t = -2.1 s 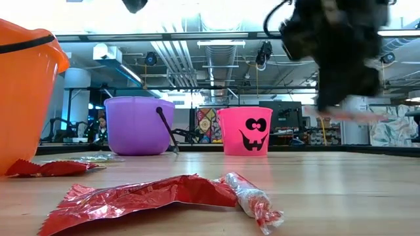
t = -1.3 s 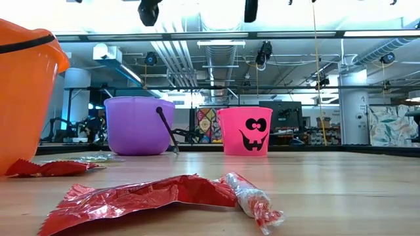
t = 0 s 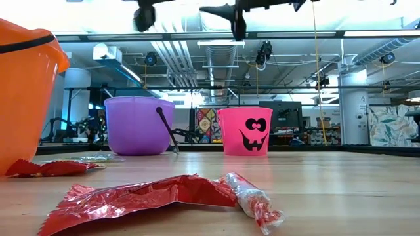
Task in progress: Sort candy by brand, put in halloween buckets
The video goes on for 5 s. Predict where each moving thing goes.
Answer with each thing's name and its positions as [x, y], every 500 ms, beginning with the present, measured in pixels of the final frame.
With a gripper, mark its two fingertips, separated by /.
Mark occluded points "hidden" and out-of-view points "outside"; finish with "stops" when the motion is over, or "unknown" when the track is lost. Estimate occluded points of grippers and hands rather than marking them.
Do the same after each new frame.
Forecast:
blue candy in clear wrapper: [96, 158] [96, 158] [96, 158] [96, 158] [96, 158] [96, 158] [96, 158] [105, 151] [150, 140] [163, 155] [165, 157]
yellow candy in clear wrapper: [80, 160] [80, 160] [80, 160] [80, 160] [80, 160] [80, 160] [80, 160] [93, 155] [135, 151] [156, 161] [153, 161]
robot's left gripper: outside outside outside [1, 8]/outside outside outside outside stops
robot's right gripper: outside/[200, 10] [204, 16]/[207, 30] [204, 17]/[207, 32] [205, 24]/[210, 39] [163, 74]/[171, 83] [122, 124]/[130, 126] [113, 166]/[124, 165] [125, 169]/[126, 169] [171, 149]/[171, 149] [200, 166]/[204, 166] [158, 143]/[168, 146]

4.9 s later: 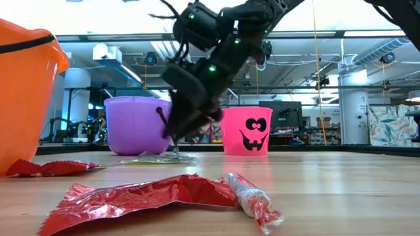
blue candy in clear wrapper: [165, 157] [166, 156] [167, 156] [207, 90] [241, 106] hidden hidden hidden hidden hidden hidden
red Skittles packet: [139, 199] [139, 199] [139, 199] [139, 199] [139, 199] [139, 199] [139, 199] [139, 199] [139, 199] [141, 196] [148, 187]
robot's left gripper: outside outside outside outside outside outside outside [169, 77]/[153, 59] [198, 152]/[190, 147] [197, 159]/[187, 156] [198, 193]/[191, 202]
robot's right gripper: [168, 144]/[178, 146] [153, 171]/[165, 172] [163, 170]/[164, 170] [203, 95]/[204, 95] [242, 104]/[243, 104] [244, 92]/[250, 95] [261, 47]/[266, 54] [267, 66]/[273, 73] [272, 73]/[277, 80] stops

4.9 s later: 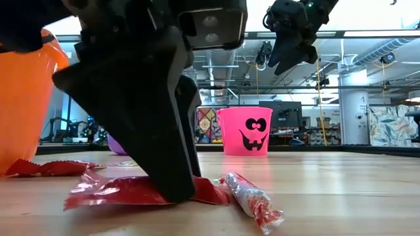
red Skittles packet: [146, 189] [157, 178] [183, 14] [114, 15] [45, 16] [34, 22] [99, 38] [132, 67] [138, 89] hidden hidden
robot's left gripper: [199, 191]/[192, 200] [200, 181]/[199, 181] outside outside [10, 8]/[10, 8] [12, 17]/[12, 17] [107, 15]/[107, 15] [141, 65]/[141, 65] [150, 84]/[151, 84] [148, 49]/[148, 46] outside
robot's right gripper: [270, 71]/[276, 78] [270, 71]/[276, 78] [270, 70]/[275, 77] [273, 61]/[280, 73] [270, 60]/[283, 75] [251, 86]/[267, 101] [228, 76]/[242, 91] [223, 79]/[232, 92] [224, 80]/[232, 92] [220, 76]/[225, 86] [183, 100]/[185, 103]

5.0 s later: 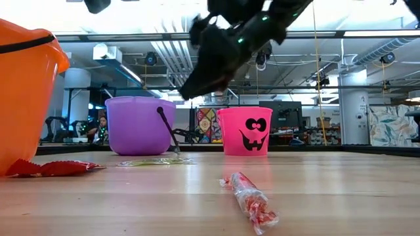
clear-wrapped Smarties roll: [251, 200] [251, 200] [251, 200] [251, 200] [251, 200] [251, 200] [251, 200] [251, 200] [251, 200] [252, 178] [254, 156]
yellow candy in clear wrapper: [154, 162] [154, 162] [153, 154] [191, 80] [231, 88] [245, 104] hidden hidden hidden hidden hidden
robot's left gripper: outside outside outside [134, 1]/outside [135, 3]/outside [133, 9]/[133, 5] [135, 18]/[136, 14] [132, 17]/[131, 12] [136, 15]/[136, 11] stops
robot's right gripper: [183, 100]/[185, 103] [179, 157]/[178, 155] [182, 175]/[182, 175] [203, 91]/[203, 91] [249, 88]/[249, 88] [251, 103]/[252, 103] [245, 87]/[250, 89] [241, 40]/[253, 54] [263, 107]/[307, 128] [211, 201]/[256, 203] [223, 212]/[227, 212]

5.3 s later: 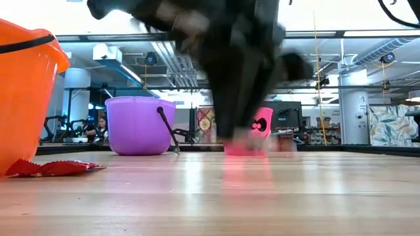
clear-wrapped Smarties roll: [255, 142] hidden [31, 17] hidden hidden hidden hidden hidden hidden hidden hidden
orange bucket: [25, 97] [25, 97] [25, 97] [25, 97] [25, 97] [25, 97] [25, 97] [25, 97] [25, 97] [22, 96] [12, 93]
robot's left gripper: [130, 12]/[130, 7] outside outside outside outside outside outside stops
robot's right gripper: [237, 158]/[239, 158] outside outside [86, 22]/[100, 39] [110, 110]/[122, 116] [89, 135]/[106, 139] [90, 162]/[107, 162] [86, 175]/[103, 176] [76, 149]/[94, 154] [86, 193]/[99, 192] [100, 196]/[100, 196]

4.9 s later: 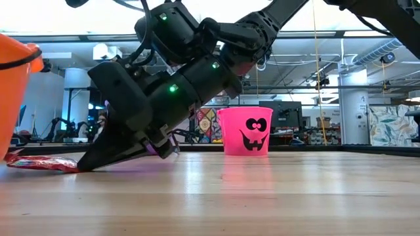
red Skittles packet: [45, 163] [74, 162] [91, 163] [92, 163] [95, 159] [101, 150] [108, 141] [121, 126] [135, 108] [149, 91] [147, 98]
robot's right gripper: [93, 197]/[94, 197] [101, 171]/[101, 171] [112, 136]/[112, 136] [94, 150]/[110, 151] [100, 184]/[117, 179] [106, 185]/[108, 185] [115, 160]/[115, 160] [138, 85]/[138, 85] [162, 69]/[162, 69] [157, 89]/[157, 89] [151, 98]/[152, 98]

